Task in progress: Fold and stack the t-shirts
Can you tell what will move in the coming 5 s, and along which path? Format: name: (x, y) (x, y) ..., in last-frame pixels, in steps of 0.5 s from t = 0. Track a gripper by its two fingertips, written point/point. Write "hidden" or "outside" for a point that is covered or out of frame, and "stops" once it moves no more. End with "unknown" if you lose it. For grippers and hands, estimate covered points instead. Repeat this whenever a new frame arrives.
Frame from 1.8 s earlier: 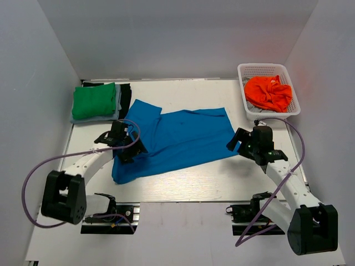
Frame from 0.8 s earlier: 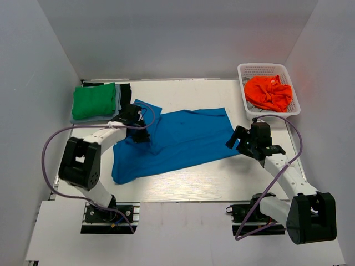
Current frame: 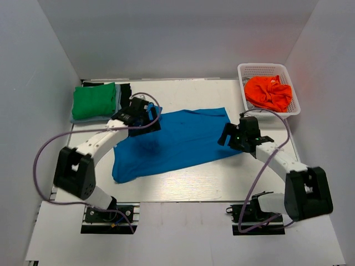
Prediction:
blue t-shirt: (172, 141) (175, 144) (177, 146) stops
robot's left gripper: (141, 133)/(158, 129) (125, 171)/(140, 161) (130, 176)/(144, 165) (133, 134)/(149, 125) (136, 109)/(150, 102) (136, 105)/(147, 101) (144, 100)/(144, 100) (140, 102)/(140, 102) (140, 103)/(140, 103) (140, 105)/(140, 105) (131, 111)/(131, 111)
robot's right gripper: (218, 142)/(234, 146) (218, 141)/(232, 149) (231, 157)/(245, 166) (230, 137)/(246, 144) (230, 124)/(245, 131) (230, 127)/(245, 133) (228, 126)/(243, 132) (225, 123)/(239, 129) (230, 121)/(238, 126) (234, 123)/(234, 123) (237, 120)/(237, 120)

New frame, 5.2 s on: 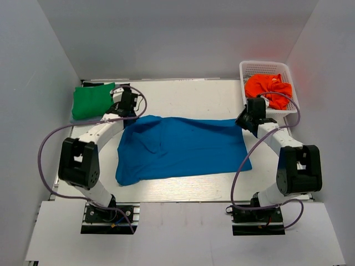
blue t-shirt: (180, 149) (181, 153) (181, 156) (181, 157) (181, 157) (181, 157) (181, 158) (181, 158) (182, 157) (189, 138) (188, 135)
robot's left gripper: (129, 120)/(129, 120) (125, 140)/(125, 140) (124, 149)/(124, 149) (119, 172)/(133, 160) (140, 144)/(155, 137) (150, 153)/(166, 149) (158, 172)/(173, 170) (151, 151)/(168, 146) (136, 156)/(151, 146) (170, 101)/(182, 93) (188, 93)/(198, 85)
robot's right gripper: (238, 121)/(238, 121) (241, 127)/(241, 127) (245, 132)/(245, 132) (244, 141)/(258, 149) (226, 137)/(240, 142) (222, 144)/(236, 150) (223, 144)/(238, 150) (225, 134)/(239, 140) (221, 135)/(235, 141) (202, 167)/(217, 168) (185, 190)/(195, 182)

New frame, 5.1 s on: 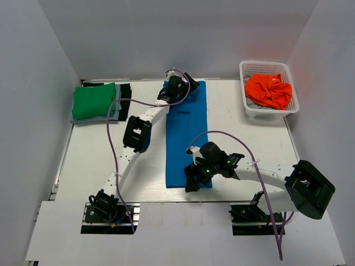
blue t-shirt: (187, 135) (187, 135) (187, 135) (187, 135) (187, 135) (187, 133) (187, 127) (186, 118) (186, 114) stops
robot's left gripper: (188, 93)/(198, 85) (174, 87)/(189, 82) (162, 166)/(177, 164) (158, 190)/(171, 189) (167, 189)/(170, 189) (172, 188)/(172, 188) (175, 170)/(175, 170) (172, 133)/(172, 133) (169, 119)/(169, 119) (168, 118)/(168, 118) (159, 101)/(175, 96)
robot's right gripper: (185, 190)/(195, 182) (186, 171)/(199, 165) (201, 180)/(216, 180) (201, 188)/(215, 189) (202, 186)/(210, 187) (208, 183)/(208, 183) (205, 167)/(205, 167) (204, 133)/(204, 133) (203, 118)/(203, 118) (200, 114)/(200, 114) (194, 100)/(204, 102)

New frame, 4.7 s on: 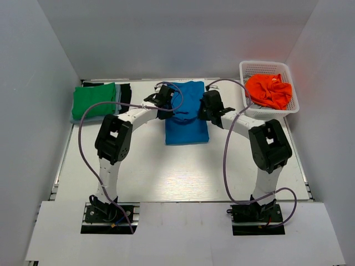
blue t-shirt: (185, 113) (185, 113) (185, 113) (185, 115) (185, 124) (186, 148) (187, 153) (187, 152) (186, 150) (185, 147) (185, 147)
robot's left gripper: (168, 117)/(169, 116) (155, 105)/(170, 100) (160, 143)/(173, 141) (172, 144)/(172, 144) (170, 156)/(170, 156) (169, 166)/(169, 166) (168, 163)/(168, 163) (167, 144)/(167, 144) (163, 139)/(163, 139) (148, 133)/(163, 127) (161, 132)/(176, 127)
robot's right gripper: (199, 114)/(199, 114) (195, 105)/(210, 108) (201, 135)/(215, 138) (205, 140)/(207, 140) (208, 147)/(208, 147) (216, 159)/(216, 159) (213, 150)/(213, 150) (211, 133)/(211, 133) (205, 128)/(205, 128) (193, 122)/(204, 123) (189, 120)/(200, 120)

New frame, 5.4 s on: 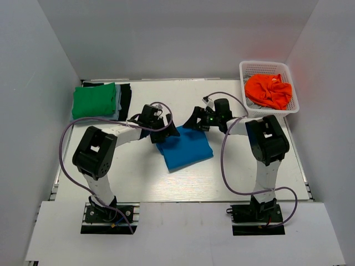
blue t-shirt: (185, 147) (185, 147) (185, 146) (189, 143) (180, 131) (149, 112) (124, 96) (114, 89) (113, 86) (110, 86) (103, 90)
robot's left gripper: (165, 141)/(179, 135) (159, 130)/(174, 126) (154, 151)/(169, 146) (173, 150)/(176, 149) (165, 135)/(165, 135) (141, 107)/(141, 107) (117, 86)/(117, 86) (105, 81)/(105, 81) (105, 80)/(105, 80) (98, 77)/(98, 77) (88, 81)/(88, 81)
robot's right gripper: (183, 126)/(192, 128) (188, 122)/(198, 121) (208, 142)/(221, 143) (213, 150)/(227, 153) (217, 149)/(231, 152) (216, 150)/(231, 153) (213, 148)/(227, 151) (208, 147)/(222, 151) (208, 146)/(222, 150) stops

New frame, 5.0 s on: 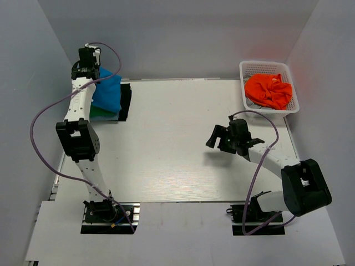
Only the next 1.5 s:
blue t-shirt: (103, 90) (100, 93) (96, 95) (95, 96)
robot's left gripper: (88, 81)/(88, 81) (76, 88)/(82, 88) (73, 90)/(91, 88) (136, 126)/(151, 122)

